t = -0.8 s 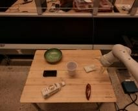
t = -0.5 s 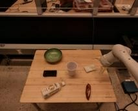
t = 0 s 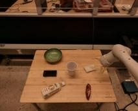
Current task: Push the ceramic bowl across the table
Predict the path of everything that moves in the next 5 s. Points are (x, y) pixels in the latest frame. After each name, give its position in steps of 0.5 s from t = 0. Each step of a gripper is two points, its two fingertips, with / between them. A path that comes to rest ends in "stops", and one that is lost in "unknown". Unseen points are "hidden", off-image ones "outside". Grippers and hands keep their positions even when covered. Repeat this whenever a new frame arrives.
robot's right gripper: (98, 72)/(92, 60) (98, 72)/(92, 60) (98, 72)/(92, 60) (95, 67)/(89, 54) (78, 54)/(71, 42) (73, 53)/(66, 41) (70, 48)/(65, 42) (58, 49)/(58, 48) (53, 53)/(53, 52) (56, 51)/(55, 50) (57, 51)/(56, 51)

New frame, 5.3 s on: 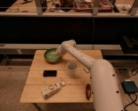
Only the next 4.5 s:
green ceramic bowl: (53, 56) (54, 56) (57, 57) (60, 58) (63, 59) (69, 58) (76, 58) (81, 58) (86, 59) (87, 59)
robot's right gripper: (57, 55)/(56, 55) (58, 58)/(57, 58) (60, 58)/(59, 58) (65, 58)/(64, 58) (69, 58)/(68, 58) (75, 59)/(74, 59) (81, 60)/(81, 60) (89, 62)/(88, 62) (91, 63)/(90, 63) (93, 64)/(87, 62)

